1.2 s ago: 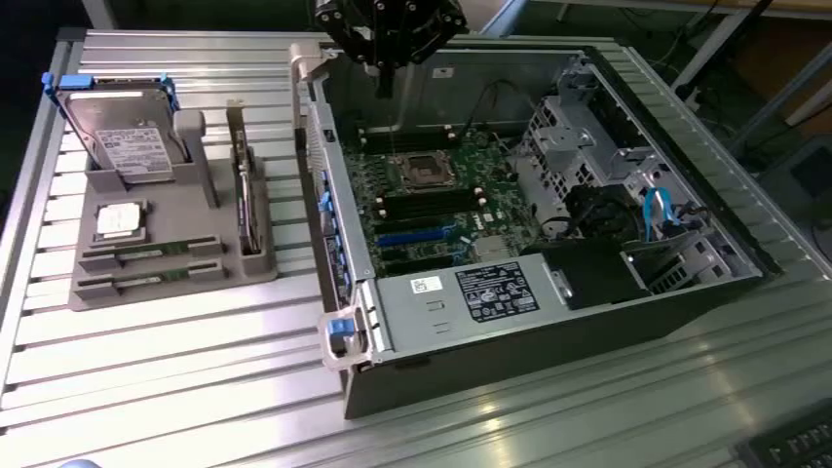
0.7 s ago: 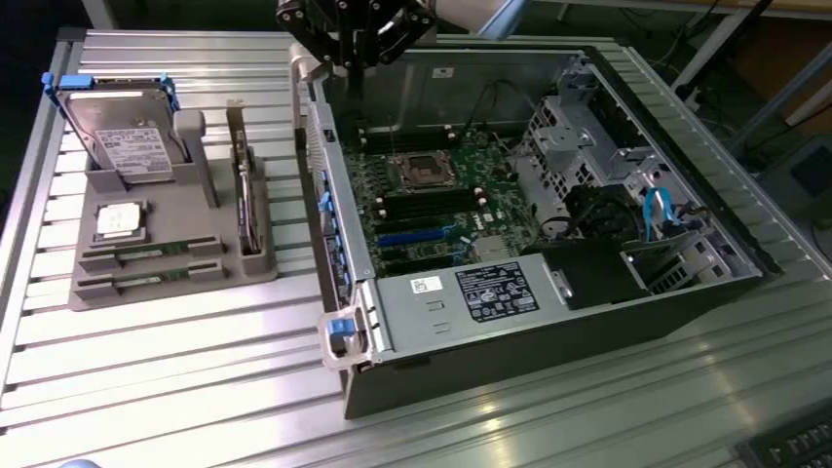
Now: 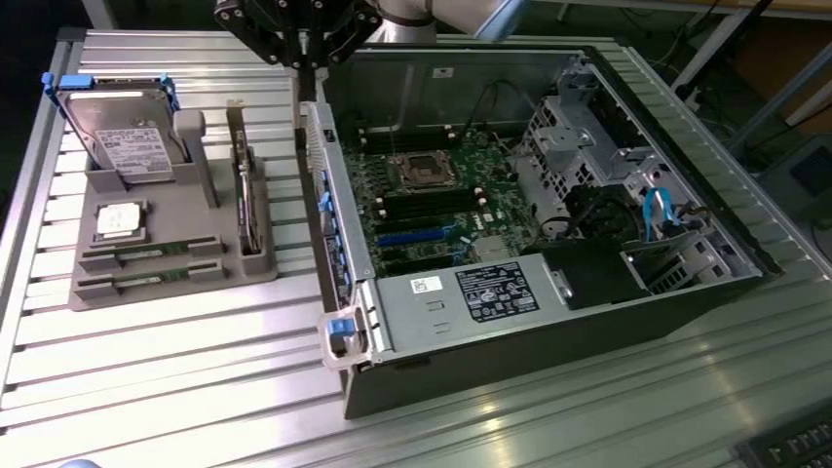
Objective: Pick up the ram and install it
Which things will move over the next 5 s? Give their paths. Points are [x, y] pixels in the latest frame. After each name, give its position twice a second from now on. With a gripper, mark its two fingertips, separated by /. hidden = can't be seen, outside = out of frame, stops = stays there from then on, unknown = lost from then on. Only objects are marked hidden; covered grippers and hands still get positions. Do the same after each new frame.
black robot gripper: [303, 100]/[312, 100] [257, 103]/[266, 103] [213, 104]/[224, 104] [168, 106]/[178, 105] [141, 107]/[152, 106] [127, 107]/[139, 107] [122, 117]/[134, 117] [117, 128]/[128, 128] [111, 139]/[123, 139] [108, 145]/[120, 145] [108, 151]/[120, 150]

